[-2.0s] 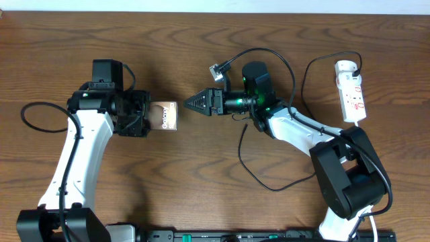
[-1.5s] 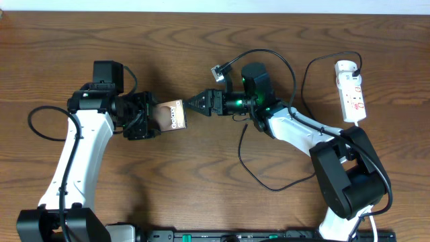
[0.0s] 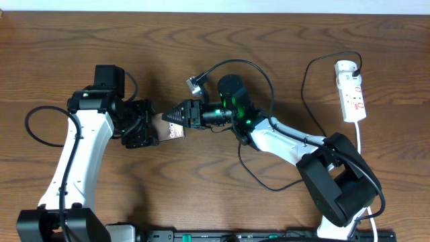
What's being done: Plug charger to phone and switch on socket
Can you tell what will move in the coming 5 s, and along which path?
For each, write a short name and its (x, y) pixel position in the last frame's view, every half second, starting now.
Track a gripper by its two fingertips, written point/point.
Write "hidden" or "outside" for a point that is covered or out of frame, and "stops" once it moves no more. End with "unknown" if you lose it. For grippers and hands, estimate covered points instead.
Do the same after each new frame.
robot's right gripper: (163, 117)/(172, 120) (160, 125)/(167, 127) (160, 128)/(166, 129) (162, 128)/(168, 130) (162, 127)/(168, 129) (162, 127)/(168, 129) (161, 130)/(166, 132) stops

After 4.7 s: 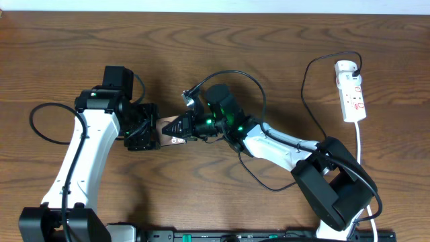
Galaxy smartphone: (168, 132) (168, 132) (168, 132) (168, 131) (169, 130) (170, 129) (172, 124) (180, 111) (189, 96) (189, 83) (186, 73)
robot's left gripper: (158, 145)/(159, 121) (158, 145)/(159, 122) (158, 145)/(159, 122) (158, 145)/(159, 122) (158, 147)/(160, 116) (157, 146)/(160, 114) (157, 136)/(163, 104) (165, 122)/(171, 90) (165, 113)/(173, 82) (166, 97)/(174, 67) (166, 83)/(173, 53)
robot's right gripper: (164, 131)/(164, 132) (164, 131)/(164, 132) (164, 131)/(164, 132) (164, 131)/(164, 132) (165, 131)/(165, 131) (165, 130)/(166, 131) (170, 123)/(170, 124) (182, 110)/(183, 110) (199, 95)/(199, 95) (197, 83)/(198, 84) (194, 69)/(194, 69)

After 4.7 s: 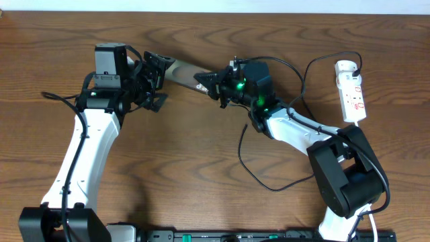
Galaxy smartphone: (187, 76) (185, 71) (182, 66) (181, 64) (180, 62) (179, 61) (179, 60) stops
robot's left gripper: (166, 91)/(173, 61) (166, 75)/(172, 46) (165, 69)/(171, 40) (164, 61)/(170, 36) (164, 55)/(170, 34) (168, 53)/(174, 40) (170, 56)/(173, 49) (170, 56)/(172, 51) (170, 53)/(171, 52) (170, 51)/(170, 50) (171, 49)/(171, 48)
robot's right gripper: (196, 77)/(196, 77) (192, 64)/(192, 65) (185, 65)/(185, 65) (185, 64)/(185, 64) (185, 62)/(185, 63) stops

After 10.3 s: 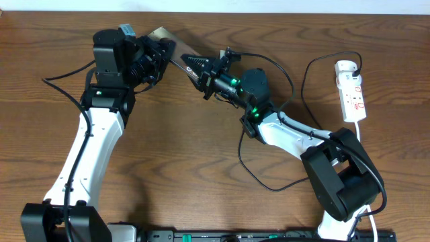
Galaxy smartphone: (177, 54) (177, 53) (178, 53) (177, 52) (168, 51) (158, 51) (152, 53) (149, 54) stops
robot's left gripper: (173, 45)/(173, 44) (173, 45)/(173, 44) (173, 45)/(173, 44) (173, 45)/(173, 44) (162, 43)/(162, 42) (151, 43)/(151, 42) (146, 44)/(146, 43) (139, 44)/(139, 43) (145, 44)/(145, 43) (146, 45)/(146, 45) (142, 41)/(142, 41)
robot's right gripper: (182, 58)/(181, 63) (181, 58)/(180, 66) (182, 52)/(179, 72) (183, 48)/(178, 75) (183, 49)/(178, 75) (183, 49)/(178, 75) (182, 51)/(180, 75) (184, 54)/(185, 76) (183, 73)/(195, 88) (184, 76)/(197, 86) (183, 64)/(188, 72)

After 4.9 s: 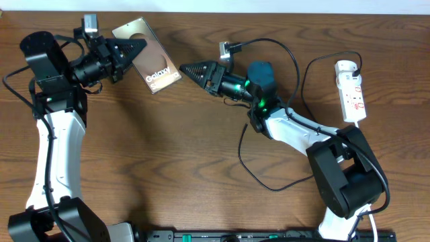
Galaxy smartphone: (147, 55) (148, 50) (151, 47) (153, 46) (154, 46) (159, 47) (162, 47) stops
robot's left gripper: (143, 43)/(143, 42) (137, 38)/(136, 37) (150, 36)/(150, 35) (149, 36)/(149, 35) (149, 36)/(149, 35) (159, 36)/(159, 36) (159, 36)/(159, 35) (160, 36)/(160, 36) (160, 36)/(160, 35) (160, 38)/(160, 32) (159, 41)/(160, 29)
robot's right gripper: (182, 66)/(189, 74) (185, 58)/(185, 69) (175, 62)/(174, 72) (180, 54)/(177, 64) (177, 51)/(172, 65) (173, 55)/(169, 65) (173, 56)/(170, 63) (172, 57)/(172, 59) stops

